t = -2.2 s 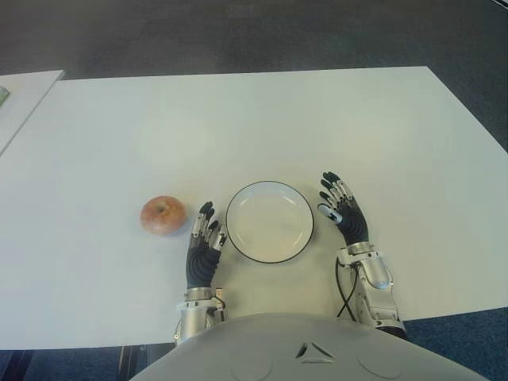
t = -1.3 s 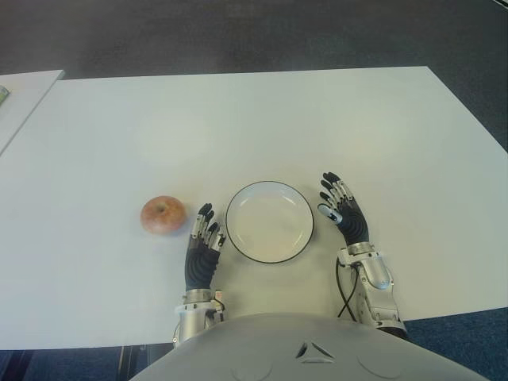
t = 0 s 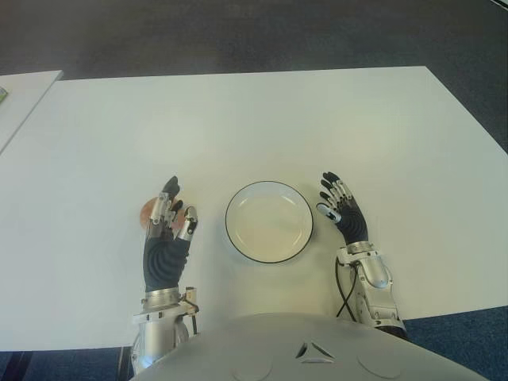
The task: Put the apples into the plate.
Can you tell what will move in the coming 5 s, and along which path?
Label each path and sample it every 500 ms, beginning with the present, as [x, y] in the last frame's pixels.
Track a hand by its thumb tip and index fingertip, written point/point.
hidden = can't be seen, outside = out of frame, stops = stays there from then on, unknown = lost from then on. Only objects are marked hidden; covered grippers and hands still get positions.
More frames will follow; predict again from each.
red apple: [164, 215] [164, 215] [164, 215] [164, 215] [164, 215] [164, 214] [164, 210] [165, 206] [167, 207] [171, 207] [175, 207]
left robot hand: [191, 207]/[175, 177] [201, 212]/[182, 176] [199, 227]/[175, 172] [185, 230]/[171, 181] [179, 232]/[167, 184] [178, 232]/[167, 186] [177, 228]/[164, 183] [178, 225]/[165, 179] [178, 226]/[168, 180] [182, 228]/[172, 182] [187, 227]/[175, 182]

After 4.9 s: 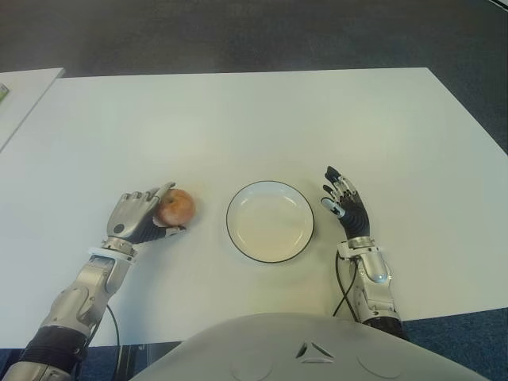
red apple: [174, 208] [178, 201] [182, 194] [186, 187] [207, 187] [229, 187] [249, 189] [262, 200] [263, 203] [268, 203] [270, 206]
left robot hand: [186, 229]/[175, 183] [190, 223]/[178, 176] [195, 216]/[182, 168] [199, 210]/[185, 160] [219, 211]/[209, 160] [239, 212]/[233, 160] [257, 215]/[253, 161] [267, 226]/[268, 173] [268, 228]/[269, 176] [273, 228]/[274, 177] [277, 225]/[274, 175]

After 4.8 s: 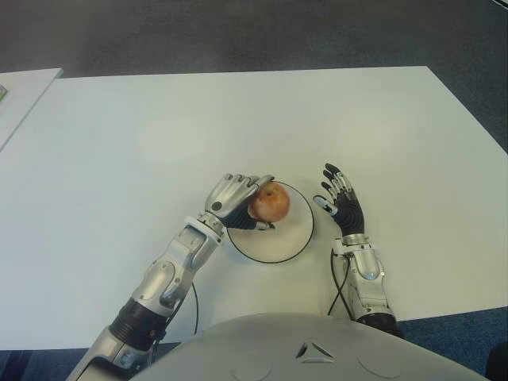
red apple: [269, 202] [272, 210] [273, 220] stops
left robot hand: [275, 227]/[274, 177] [280, 222]/[275, 172] [281, 221]/[275, 170] [262, 212]/[252, 169] [228, 197]/[212, 170] [189, 198]/[175, 181] [187, 202]/[174, 184] [199, 212]/[187, 192] [206, 216]/[199, 197] [209, 221]/[203, 198] [210, 227]/[203, 199]
right robot hand: [314, 198]/[326, 164] [313, 197]/[325, 164] [311, 198]/[324, 164] [310, 198]/[323, 164] [310, 198]/[322, 164] [309, 198]/[322, 164] [309, 198]/[321, 164] [312, 201]/[325, 167] [317, 205]/[329, 174] [319, 209]/[330, 178] [320, 211]/[330, 181]

